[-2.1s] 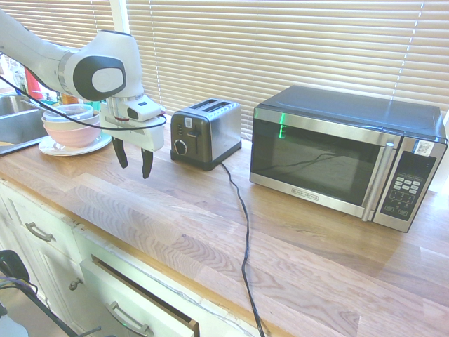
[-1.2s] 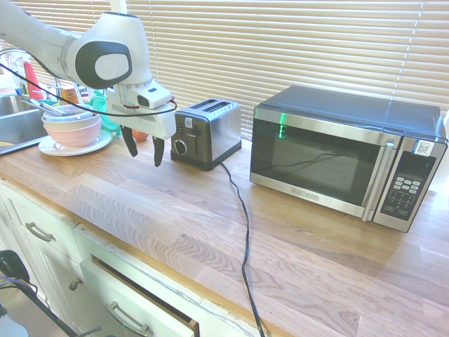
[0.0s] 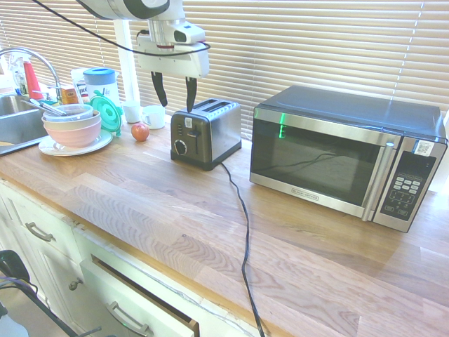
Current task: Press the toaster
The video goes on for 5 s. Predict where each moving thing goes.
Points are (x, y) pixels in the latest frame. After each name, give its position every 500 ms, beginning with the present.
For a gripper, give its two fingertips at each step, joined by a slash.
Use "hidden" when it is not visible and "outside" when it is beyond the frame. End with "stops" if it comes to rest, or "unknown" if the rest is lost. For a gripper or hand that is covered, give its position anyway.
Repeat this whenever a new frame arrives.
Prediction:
gripper: (190, 107)/(166, 101) (192, 114)/(169, 109) (190, 112)/(174, 108) (188, 116)/(180, 114) (192, 112)/(192, 112) (193, 123)/(193, 123) (197, 131)/(197, 131) (193, 126)/(193, 126) (189, 127)/(189, 127) (188, 126)/(188, 126) (191, 128)/(191, 128)

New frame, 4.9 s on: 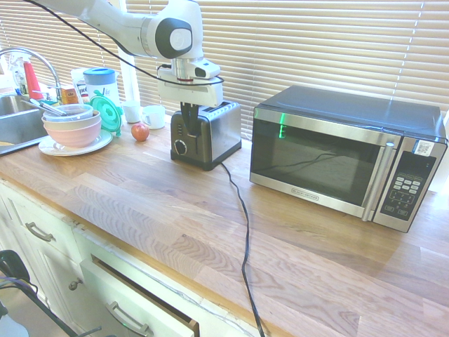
black toaster lever: (192, 135) (192, 135) (201, 136) (202, 136) (202, 136) (202, 139) (202, 143) (202, 147) (203, 150) stops
gripper: (191, 129)/(191, 129) (187, 135)/(187, 135) (198, 130)/(198, 130) (203, 124)/(203, 124) (206, 129)/(206, 129) (202, 131)/(202, 131) (201, 135)/(201, 135) (206, 139)/(206, 139) (200, 143)/(200, 143) stops

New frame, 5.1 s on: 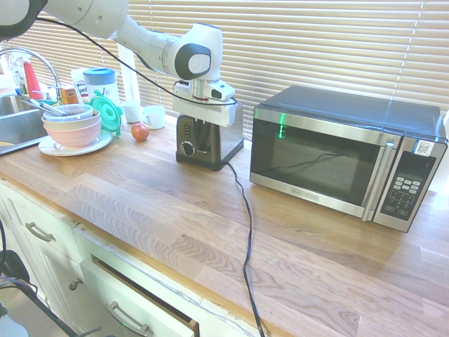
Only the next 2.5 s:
gripper: (201, 144)/(201, 144) (203, 144)/(203, 144) (214, 156)/(192, 148) (201, 161)/(179, 154) (182, 175)/(158, 168) (180, 175)/(157, 168)

